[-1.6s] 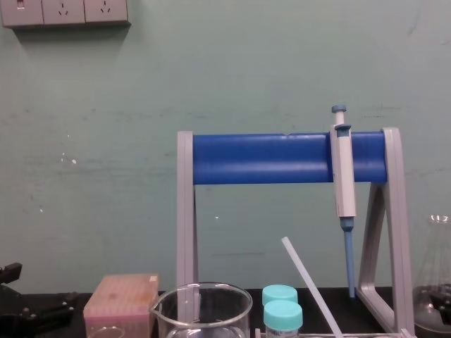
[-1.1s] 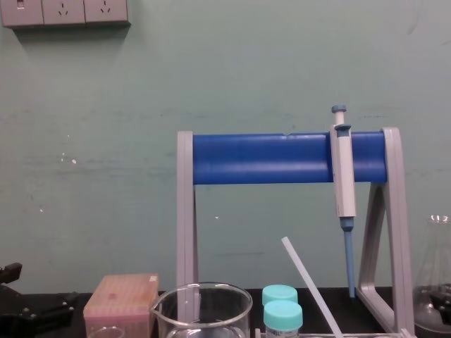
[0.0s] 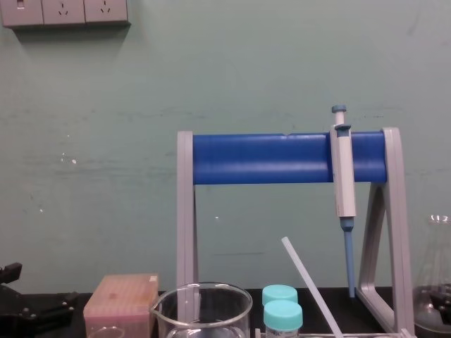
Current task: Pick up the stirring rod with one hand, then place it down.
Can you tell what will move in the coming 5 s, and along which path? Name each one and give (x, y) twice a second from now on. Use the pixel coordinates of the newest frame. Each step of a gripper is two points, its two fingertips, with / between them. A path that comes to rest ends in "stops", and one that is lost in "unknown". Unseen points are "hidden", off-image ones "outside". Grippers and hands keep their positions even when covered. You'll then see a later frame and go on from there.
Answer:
white stirring rod: (333, 325) (333, 325) (333, 325) (333, 325) (333, 325) (333, 325) (333, 325) (334, 325) (336, 307) (348, 261) (363, 204)
right gripper: (432, 298)/(450, 273) (380, 288)/(407, 266) (329, 279)/(363, 259) (277, 269)/(319, 251) (269, 280)/(311, 260) (271, 279)/(306, 263) (280, 274)/(299, 265) (288, 272)/(295, 267) (296, 249)/(301, 246) (317, 196)/(323, 193) (340, 136)/(345, 133)

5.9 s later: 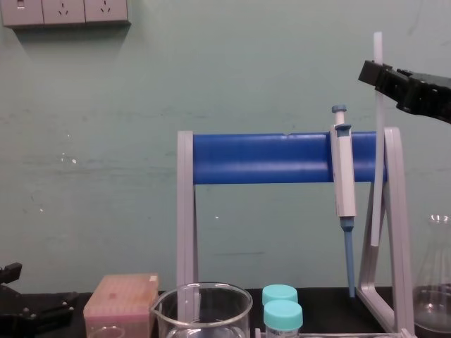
white stirring rod: (379, 139) (377, 143) (375, 147) (373, 151) (370, 160) (364, 200) (358, 240) (349, 263) (342, 285) (340, 313) (340, 315)
right gripper: (362, 72)/(368, 70) (359, 76)/(365, 74) (357, 80)/(362, 78) (354, 83)/(360, 82) (351, 92)/(357, 91) (341, 134)/(347, 132) (331, 176)/(337, 173) (322, 198)/(328, 195) (314, 221)/(320, 218) (309, 250)/(314, 246) (309, 252)/(314, 249)

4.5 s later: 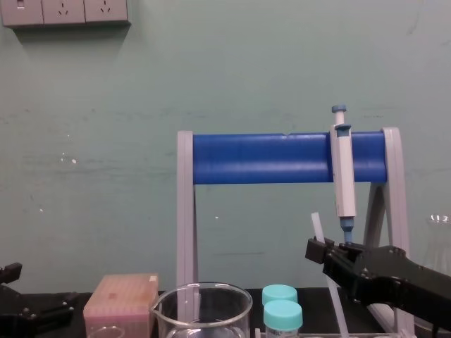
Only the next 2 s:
white stirring rod: (340, 313) (340, 315) (334, 325) stops
right gripper: (309, 250)/(314, 246) (309, 252)/(314, 249) (298, 254)/(319, 242) (354, 238)/(394, 227) (388, 228)/(440, 218)

